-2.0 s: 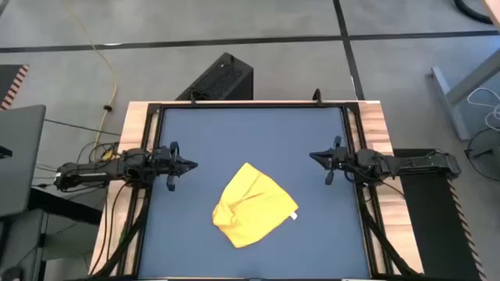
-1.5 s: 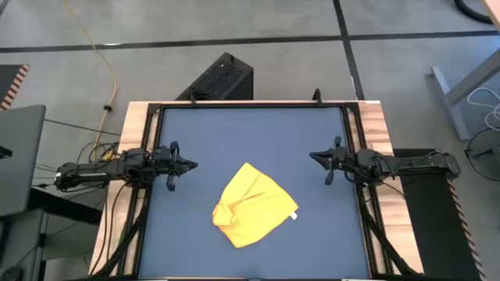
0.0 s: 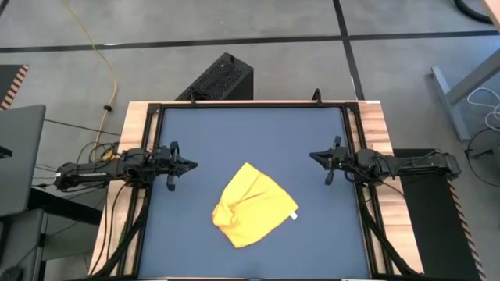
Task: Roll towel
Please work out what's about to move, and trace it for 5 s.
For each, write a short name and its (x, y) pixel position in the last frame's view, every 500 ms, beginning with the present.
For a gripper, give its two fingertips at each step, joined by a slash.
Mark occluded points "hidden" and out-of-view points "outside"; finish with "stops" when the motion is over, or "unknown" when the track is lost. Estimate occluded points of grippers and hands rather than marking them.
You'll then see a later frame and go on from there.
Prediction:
robot's left gripper: (198, 165)/(198, 165) (198, 164)/(198, 164) (196, 155)/(196, 155) (197, 153)/(197, 153) (211, 180)/(211, 180) (226, 207)/(226, 207) (235, 219)/(234, 223) (237, 216)/(236, 225) (233, 212)/(233, 221) (234, 216)/(234, 222) (234, 219)/(234, 219)
robot's right gripper: (309, 155)/(309, 153) (309, 155)/(309, 153) (312, 147)/(312, 146) (304, 159)/(304, 158) (283, 171)/(284, 169) (263, 184)/(264, 182) (266, 213)/(265, 211) (271, 220)/(271, 218) (270, 218)/(270, 216) (268, 212)/(268, 210) (267, 210)/(267, 208)

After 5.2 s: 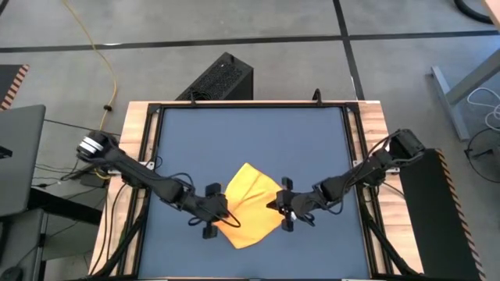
yellow towel: (252, 206) (251, 208) (251, 208) (251, 207) (252, 206) (254, 202) (250, 200) (252, 211) (260, 210) (257, 186) (247, 185)
robot's left gripper: (228, 215)/(228, 215) (214, 208)/(214, 208) (214, 208)/(214, 208) (214, 208)/(214, 208) (214, 210)/(214, 210) (214, 199)/(214, 199) (211, 187)/(211, 187) (204, 223)/(204, 223) (223, 188)/(223, 188) (216, 168)/(216, 168) (201, 169)/(201, 169)
robot's right gripper: (266, 206)/(266, 204) (261, 185)/(261, 181) (255, 183)/(253, 174) (254, 183)/(252, 177) (255, 174)/(255, 174) (269, 157)/(269, 157) (282, 160)/(282, 160) (300, 200)/(300, 200) (283, 156)/(283, 156) (268, 134)/(270, 131) (265, 176)/(267, 166)

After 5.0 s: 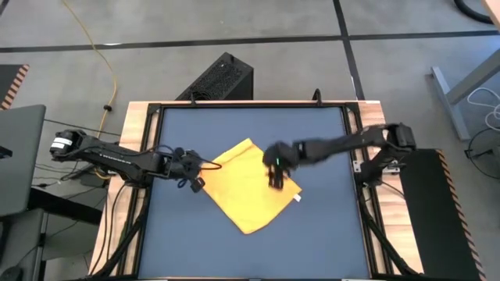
yellow towel: (247, 185) (245, 185) (244, 185) (244, 185) (244, 186) (246, 188) (256, 194) stops
robot's left gripper: (201, 169)/(201, 169) (195, 170)/(197, 174) (185, 159)/(187, 163) (231, 170)/(231, 170) (239, 160)/(239, 160) (226, 155)/(226, 155) (216, 145)/(216, 145) (240, 149)/(241, 150) (243, 141)/(247, 147) (241, 143)/(244, 149) (241, 148)/(241, 148)
robot's right gripper: (265, 176)/(267, 166) (264, 207)/(266, 198) (267, 207)/(269, 200) (268, 206)/(270, 200) (272, 210)/(274, 203) (280, 215)/(281, 208) (294, 220)/(295, 212) (295, 202)/(298, 195) (309, 195)/(316, 185) (308, 196)/(315, 189) (314, 196)/(314, 196)

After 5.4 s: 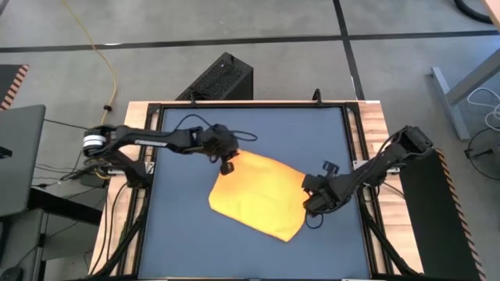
yellow towel: (260, 194) (256, 180) (253, 193) (249, 224) (254, 185) (254, 187) (254, 190) stops
robot's left gripper: (239, 153)/(239, 153) (226, 156)/(226, 156) (208, 191)/(208, 191) (211, 201)/(211, 201) (217, 169)/(217, 169) (215, 182)/(215, 182) (212, 192)/(212, 192) (209, 197)/(208, 202) (215, 185)/(215, 190) (213, 175)/(213, 179) (216, 180)/(216, 183)
robot's right gripper: (315, 180)/(315, 180) (307, 164)/(307, 163) (305, 195)/(305, 194) (309, 214)/(308, 213) (306, 164)/(306, 164) (300, 184)/(300, 184) (300, 196)/(301, 193) (305, 201)/(307, 192) (301, 188)/(304, 181) (291, 178)/(293, 170) (293, 182)/(295, 175)

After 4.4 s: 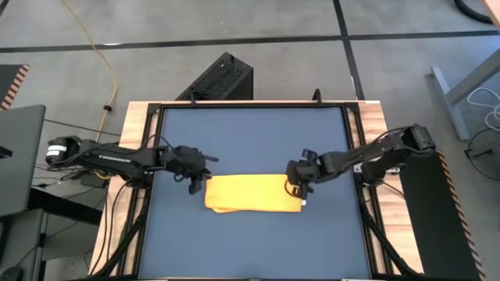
yellow towel: (254, 193) (254, 193) (257, 193) (263, 174) (265, 167) (265, 168) (266, 167) (263, 175) (250, 215) (248, 220) (250, 203)
robot's left gripper: (212, 174)/(212, 178) (214, 178)/(214, 182) (223, 184)/(223, 184) (222, 166)/(222, 166) (224, 161)/(224, 162) (238, 164)/(240, 171) (239, 172)/(240, 173) (236, 179)/(236, 179) (212, 204)/(212, 204) (210, 234)/(210, 234) (218, 190)/(218, 190)
robot's right gripper: (292, 178)/(295, 171) (293, 181)/(295, 174) (296, 179)/(296, 179) (303, 149)/(303, 149) (303, 143)/(303, 143) (302, 148)/(302, 148) (304, 149)/(304, 148) (307, 168)/(307, 168) (292, 214)/(292, 214) (287, 240)/(287, 240) (286, 191)/(287, 190)

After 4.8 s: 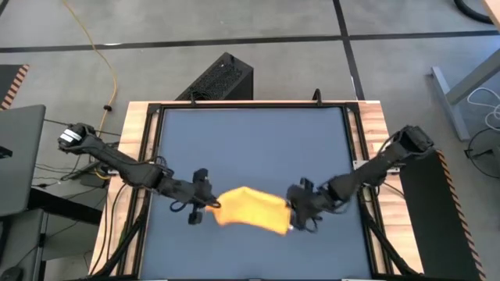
yellow towel: (251, 209) (250, 193) (246, 193) (245, 193) (244, 193) (244, 193) (247, 193) (251, 193) (255, 193) stops
robot's left gripper: (219, 201)/(219, 201) (219, 178)/(219, 179) (213, 170)/(215, 175) (204, 166)/(207, 171) (223, 172)/(224, 177) (235, 191)/(235, 197) (237, 192)/(237, 199) (237, 194)/(236, 201) stops
robot's right gripper: (286, 207)/(286, 206) (284, 180)/(286, 176) (285, 170)/(289, 161) (288, 160)/(293, 151) (284, 178)/(287, 168) (287, 183)/(289, 177) (281, 206)/(281, 204) (297, 186)/(298, 185) (303, 180)/(307, 176) (303, 176)/(308, 168) (293, 182)/(296, 175)

